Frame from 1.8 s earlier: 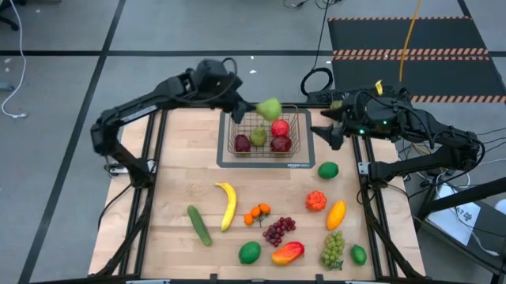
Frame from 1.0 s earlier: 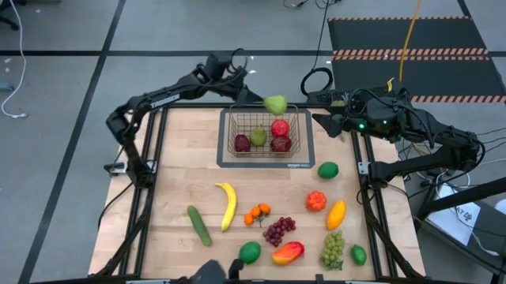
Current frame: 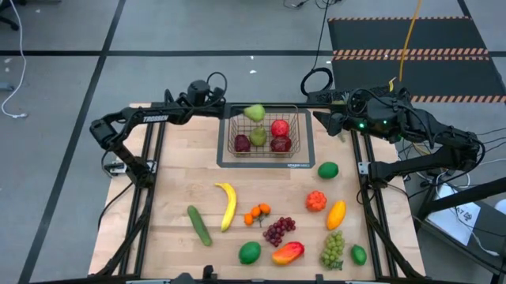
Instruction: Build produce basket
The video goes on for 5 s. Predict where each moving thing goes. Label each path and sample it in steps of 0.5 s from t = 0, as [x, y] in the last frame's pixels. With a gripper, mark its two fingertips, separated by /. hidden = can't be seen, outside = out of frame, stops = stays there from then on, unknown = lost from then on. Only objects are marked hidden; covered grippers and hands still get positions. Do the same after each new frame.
light green pear: [255, 113] [252, 119] [244, 129] stops
robot's left gripper: [243, 113]/[243, 113] [242, 118]/[242, 118] [239, 111]/[243, 113] [235, 109]/[237, 110] [235, 137]/[235, 138] [225, 179]/[226, 179] [218, 192]/[224, 194] [219, 210]/[233, 214] [219, 214]/[234, 221] [222, 215]/[235, 224] [220, 214]/[226, 219]
robot's right gripper: [313, 112]/[326, 106] [313, 112]/[326, 106] [313, 114]/[326, 108] [312, 118]/[324, 109] [311, 136]/[320, 123] [312, 145]/[319, 132] [305, 132]/[309, 129] [282, 134]/[288, 132] [282, 146]/[287, 140] [286, 145]/[290, 136] [287, 146]/[290, 135]

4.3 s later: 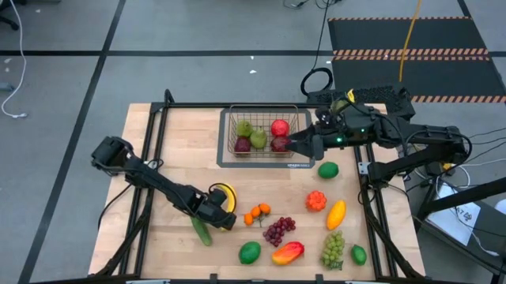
yellow banana: [229, 206] [230, 204] [230, 202] [231, 200] [238, 182] [245, 164] [251, 149] [250, 146] [250, 143] [251, 135] [253, 128]
robot's left gripper: [219, 215]/[234, 223] [223, 216]/[232, 222] [219, 217]/[224, 221] [221, 217]/[224, 221] [224, 205]/[226, 212] [232, 181]/[233, 189] [236, 163]/[238, 171] [236, 160]/[238, 168] [236, 160]/[238, 167] [235, 157]/[238, 166] [231, 148]/[240, 165]
robot's right gripper: [285, 145]/[289, 137] [287, 146]/[290, 136] [288, 150]/[290, 138] [289, 156]/[290, 143] [289, 154]/[290, 143] [284, 144]/[289, 139] [269, 144]/[279, 146] [253, 146]/[265, 145] [247, 141]/[256, 140] [249, 140]/[254, 139] [253, 127]/[258, 127]

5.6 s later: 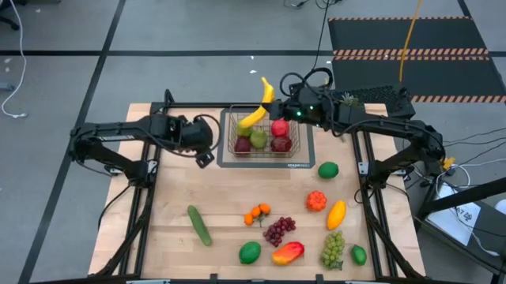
yellow banana: [262, 106] [270, 104] [275, 106] [275, 108] [274, 109] [272, 111] [271, 116] [272, 124] [273, 131] [274, 137] [274, 137]
robot's left gripper: [200, 136]/[208, 148] [202, 121]/[206, 131] [203, 121]/[207, 130] [206, 120]/[210, 130] [207, 120]/[211, 129] [207, 120]/[212, 129] [210, 128]/[216, 136] [214, 133]/[220, 141] [219, 138]/[224, 146] stops
robot's right gripper: [263, 103]/[269, 104] [273, 102]/[279, 105] [279, 104]/[283, 108] [278, 108]/[283, 110] [273, 110]/[279, 108] [272, 109]/[276, 104] [269, 121]/[271, 113] [269, 124]/[271, 113] [267, 131]/[268, 121] [269, 136]/[269, 127] [284, 141]/[286, 134]

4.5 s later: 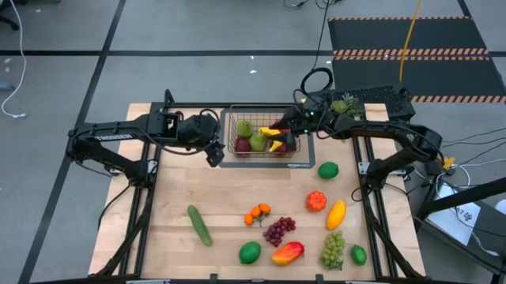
robot's left gripper: [219, 138]/[224, 146] [218, 136]/[224, 144] [218, 134]/[224, 142] [218, 134]/[224, 142] [218, 134]/[225, 142] [218, 134]/[225, 141] [218, 134]/[225, 141] [217, 137]/[222, 145] [219, 153]/[224, 162] [223, 185]/[227, 194] [235, 244]/[237, 255]
robot's right gripper: [269, 136]/[269, 127] [284, 141]/[286, 134] [281, 142]/[283, 139] [282, 135]/[283, 132] [278, 142]/[279, 141] [277, 145]/[277, 144] [279, 140]/[279, 140] [292, 146]/[292, 146] [300, 177]/[300, 177] [305, 209]/[305, 209] [314, 212]/[314, 212]

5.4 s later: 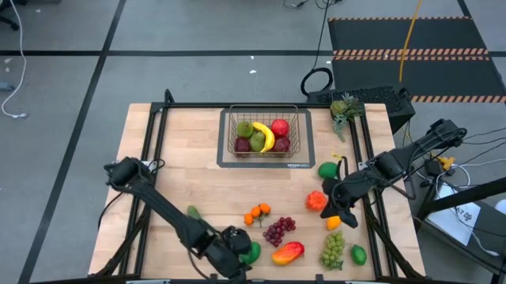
green avocado: [250, 252] [252, 248] [255, 244] [257, 245] [253, 249] [252, 249] [252, 247] [251, 246] [251, 246] [252, 246] [254, 238]
robot's left gripper: [248, 254]/[252, 269] [245, 244]/[253, 265] [243, 237]/[252, 257] [250, 233]/[257, 254] [253, 238]/[253, 262] [257, 238]/[248, 260] [256, 228]/[255, 252] [256, 226]/[256, 249] [256, 227]/[255, 249] [256, 229]/[255, 247] [258, 227]/[258, 246]

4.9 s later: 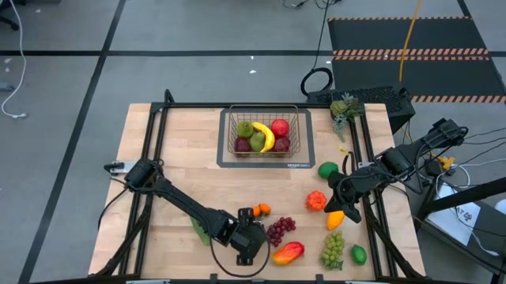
green avocado: [252, 244] [262, 217] [252, 174] [242, 131] [237, 113] [236, 111] [235, 109] [235, 109] [235, 108] [237, 106] [245, 119]
robot's left gripper: [257, 228]/[257, 248] [262, 207]/[266, 227] [261, 166]/[268, 184] [250, 119]/[254, 133] [239, 104]/[241, 126] [241, 102]/[241, 128] [241, 95]/[242, 122] [240, 95]/[243, 122] [240, 101]/[243, 116] [240, 95]/[246, 109] [252, 109]/[261, 123]
robot's right gripper: [325, 211]/[325, 211] [325, 210]/[325, 210] [320, 205]/[320, 205] [307, 187]/[307, 187] [302, 169]/[302, 169] [302, 169]/[302, 169] [302, 169]/[302, 169] [302, 168]/[302, 168] [301, 165]/[301, 165] stops

